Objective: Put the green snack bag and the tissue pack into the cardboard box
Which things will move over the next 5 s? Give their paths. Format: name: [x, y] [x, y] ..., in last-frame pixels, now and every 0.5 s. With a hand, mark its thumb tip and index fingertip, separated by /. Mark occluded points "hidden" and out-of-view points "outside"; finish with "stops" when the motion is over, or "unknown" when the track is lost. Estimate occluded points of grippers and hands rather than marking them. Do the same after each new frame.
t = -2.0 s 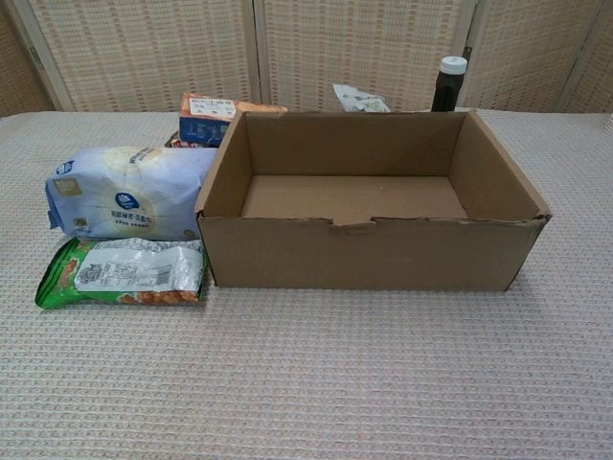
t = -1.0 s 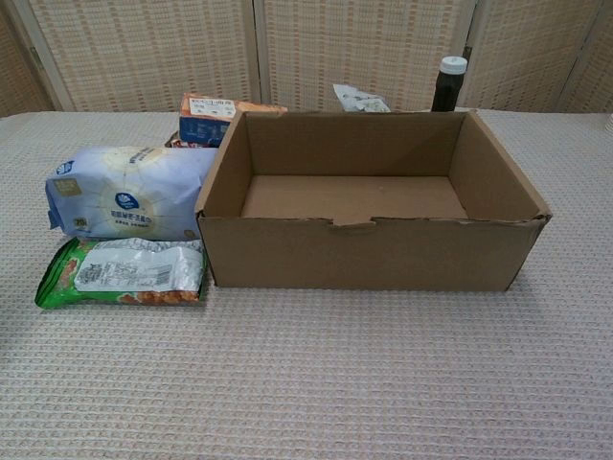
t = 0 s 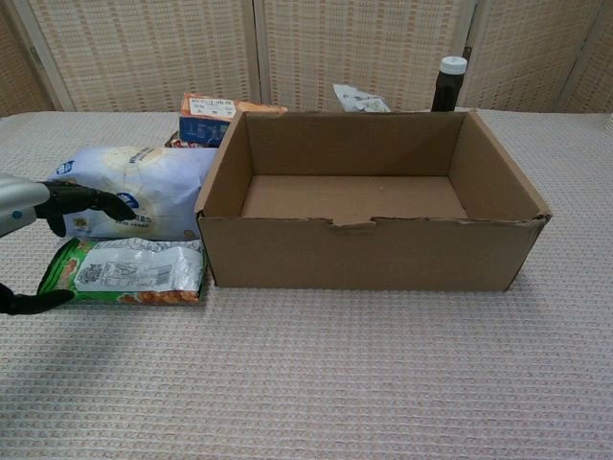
green snack bag: [123, 273] [123, 273] [122, 273] [116, 275] [103, 274] [84, 247] [67, 151] [232, 77] [352, 76] [375, 191] [369, 220]
five-fingered robot hand: [73, 294]/[134, 218] [104, 290]/[157, 222] [112, 289]/[160, 227] [104, 298]/[145, 247] [106, 283]/[124, 257] [88, 252]/[99, 226] [63, 156]/[77, 126] [230, 78]/[245, 41] [346, 80]/[358, 43] [369, 90]/[413, 9] [290, 104]/[344, 23]

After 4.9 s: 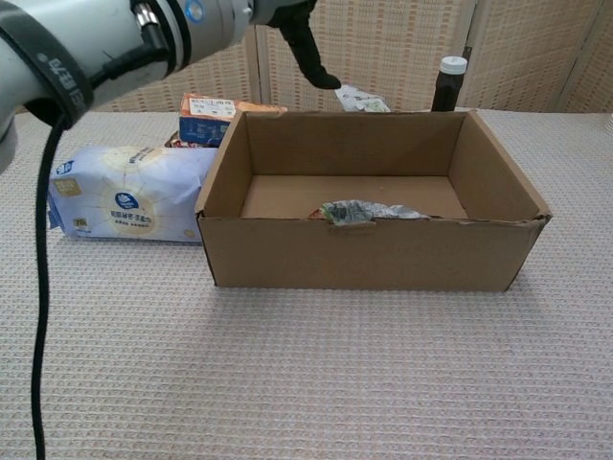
light blue tissue pack: [132, 194] [132, 194] [132, 194] [132, 194] [129, 196] [118, 183] [94, 72] [236, 42] [391, 81] [397, 176] [396, 183]
five-fingered robot hand: [339, 85]/[391, 0] [156, 157]/[214, 86] [122, 182]/[177, 116] [114, 200]/[165, 139] [111, 204]/[159, 149] [101, 188]/[138, 136] [76, 76]/[118, 20] [215, 36]/[258, 1] [360, 86]/[408, 13] [327, 70]/[390, 1] [143, 28]/[182, 0]

